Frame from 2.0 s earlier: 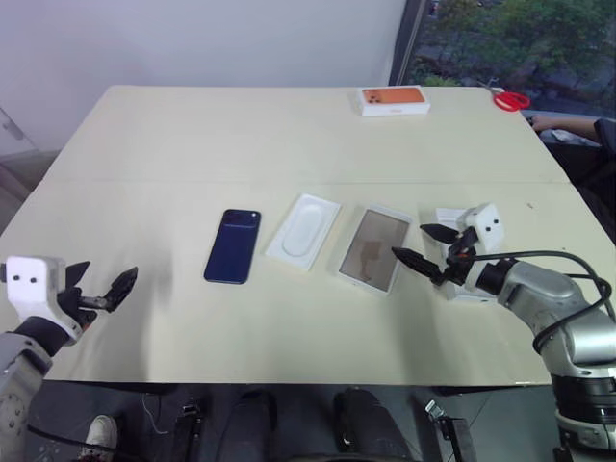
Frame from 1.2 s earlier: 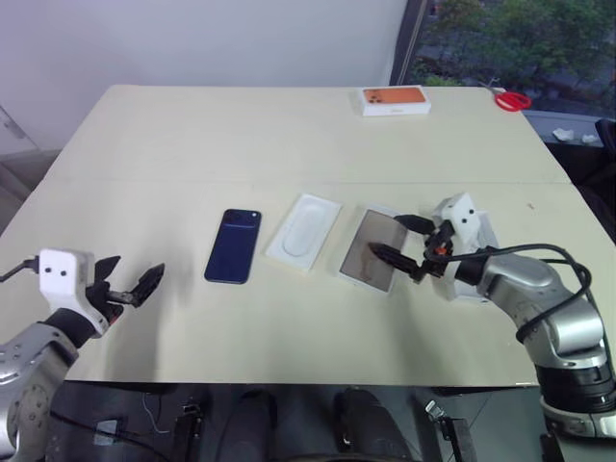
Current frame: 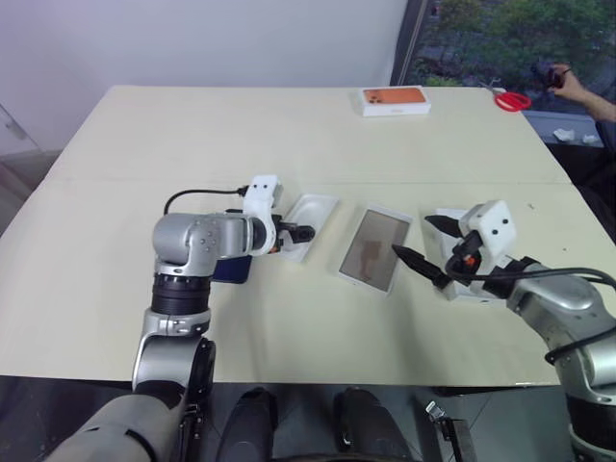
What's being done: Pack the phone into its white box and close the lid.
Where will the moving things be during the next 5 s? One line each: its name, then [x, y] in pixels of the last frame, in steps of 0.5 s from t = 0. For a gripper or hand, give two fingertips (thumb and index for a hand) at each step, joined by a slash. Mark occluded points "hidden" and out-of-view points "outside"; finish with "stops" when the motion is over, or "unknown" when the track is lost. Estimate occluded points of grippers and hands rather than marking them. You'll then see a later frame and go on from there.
white moulded tray insert: [302, 227] [302, 232] [304, 232] [317, 233] [307, 225] [359, 207] [381, 247] stops
left gripper: [290, 234]/[315, 232] [287, 221]/[308, 219] [291, 235]/[313, 235] [295, 249]/[300, 243] [290, 236]/[293, 233] [337, 218]/[340, 216] [360, 249]/[362, 249] [356, 249]/[364, 248] [345, 238]/[371, 237] [317, 223]/[334, 234] [285, 246]/[300, 286]
right gripper: [424, 218]/[392, 245] [423, 218]/[391, 245] [421, 220]/[388, 248] [422, 218]/[389, 245] [419, 216]/[387, 245] [442, 231]/[412, 264] [456, 235]/[424, 266] [455, 234]/[423, 265] [441, 234]/[412, 262] [404, 235]/[389, 252] [381, 241]/[379, 246]
bystander's hand: [549, 90]/[552, 67] [536, 123]/[530, 109] [539, 125]/[535, 113] [604, 133]/[588, 129] [561, 166]/[574, 185] stops

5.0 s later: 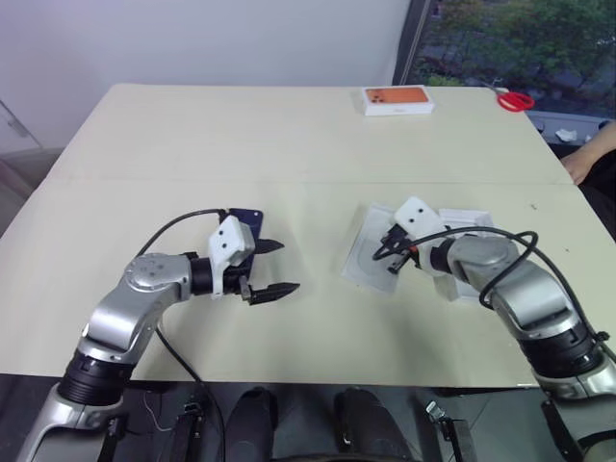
white moulded tray insert: [378, 248] [375, 248] [371, 248] [368, 254] [372, 261] stops
dark blue phone: [233, 246] [233, 246] [233, 246] [233, 246] [233, 246] [233, 245] [235, 241] [239, 237] [243, 233] [261, 220] [368, 220]
white box base with brown interior: [374, 249] [373, 249] [370, 250] [368, 256] [373, 263] stops
left gripper: [285, 245]/[300, 285] [280, 255]/[294, 295] [263, 252]/[279, 290] [231, 246]/[254, 273] [186, 230]/[214, 235] [205, 255]/[226, 248] [216, 256]/[237, 248] [221, 255]/[236, 247] [227, 255]/[234, 246] [242, 242]/[248, 236] [351, 242]/[358, 236]
right gripper: [381, 241]/[379, 245] [373, 248]/[371, 252] [355, 260]/[354, 263] [338, 265]/[337, 268] [301, 239]/[300, 242] [268, 256]/[267, 259] [246, 266]/[245, 269] [256, 262]/[255, 265] [266, 257]/[265, 260] [321, 241]/[320, 244] [416, 256]/[416, 259]

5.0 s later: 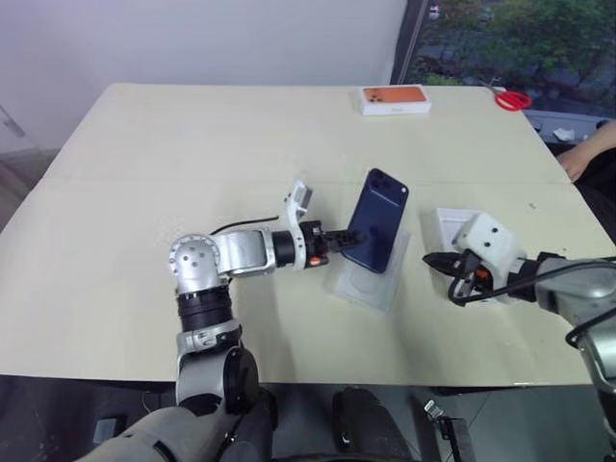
dark blue phone: [375, 220] [382, 257] [380, 258] [378, 261] [377, 264] [377, 264] [377, 264] [393, 270] [398, 272] stops
white box base with brown interior: [373, 264] [373, 264] [376, 265] [377, 266] [377, 266] [377, 266] [377, 266] [393, 271] [399, 274] stops
left gripper: [359, 242]/[366, 236] [365, 269]/[373, 266] [360, 270]/[369, 267] [355, 273]/[382, 269] [337, 256]/[357, 253] [306, 241]/[316, 251] [340, 272]/[342, 275] [361, 286]/[363, 289] [368, 290]/[370, 293] [353, 283]/[355, 286] [329, 275]/[330, 278]
right gripper: [423, 257]/[423, 260] [437, 261]/[437, 264] [429, 266]/[429, 269] [430, 265]/[430, 268] [429, 263]/[429, 266] [428, 262]/[427, 265] [411, 279]/[410, 282] [423, 281]/[423, 284] [427, 282]/[427, 285] [433, 278]/[428, 278] [443, 270]/[429, 265]
bystander's hand: [558, 162]/[572, 181] [562, 164]/[576, 183] [564, 165]/[578, 185] [564, 165]/[577, 185] [568, 169]/[582, 191] [566, 166]/[580, 186] [560, 161]/[574, 179] stops

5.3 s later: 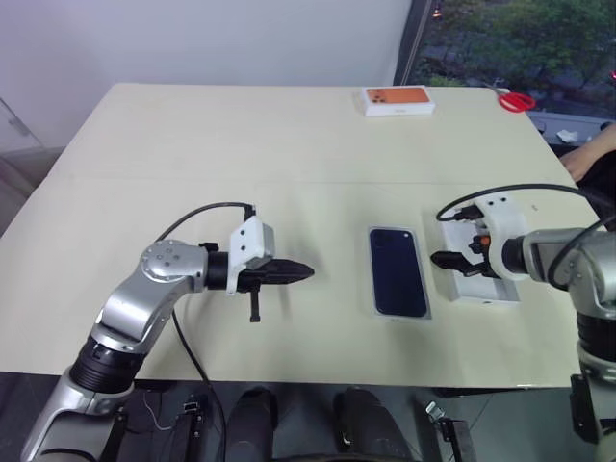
white box lid with blue phone picture: [475, 256] [478, 257] [469, 244] [380, 218] [371, 235] [362, 253] [368, 266] [383, 278] [381, 276] [384, 275] [390, 272]
left gripper: [315, 270]/[315, 273] [314, 275]/[314, 278] [313, 272]/[313, 275] [287, 252]/[287, 255] [311, 248]/[312, 251] [336, 243]/[337, 246] [347, 237]/[347, 240] [336, 238]/[337, 241] [331, 271]/[332, 274] [344, 274]/[346, 277] [352, 266]/[354, 269]
right gripper: [449, 266]/[430, 257] [446, 264]/[431, 260] [445, 251]/[439, 248] [371, 222]/[367, 220] [370, 221]/[366, 219] [369, 221]/[365, 217] [398, 216]/[396, 213] [432, 233]/[430, 230] [434, 249]/[433, 250] [418, 261]/[417, 264] [420, 261]/[419, 264]

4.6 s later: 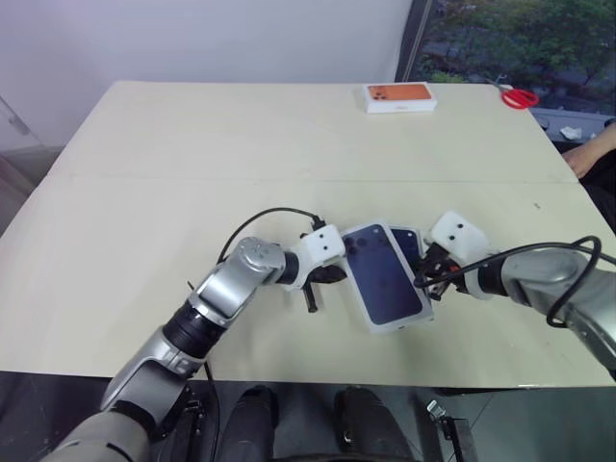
white box lid with blue phone picture: [385, 275] [392, 271] [397, 267] [401, 267] [404, 268] [405, 268] [406, 268] [406, 268] [403, 270] stops
left gripper: [346, 273]/[347, 276] [354, 264]/[356, 267] [361, 255]/[362, 258] [365, 253]/[366, 256] [368, 253]/[369, 256] [370, 251]/[371, 254] [372, 249]/[373, 252] [372, 247]/[373, 250] [375, 242]/[376, 245] [359, 240]/[360, 243] [272, 241]/[274, 244]
right gripper: [416, 264]/[415, 267] [421, 261]/[420, 264] [427, 261]/[426, 264] [431, 261]/[430, 264] [433, 261]/[432, 264] [432, 258]/[431, 261] [431, 256]/[430, 259] [425, 258]/[424, 261] [411, 267]/[410, 270] [406, 268]/[405, 270] [422, 244]/[421, 246]

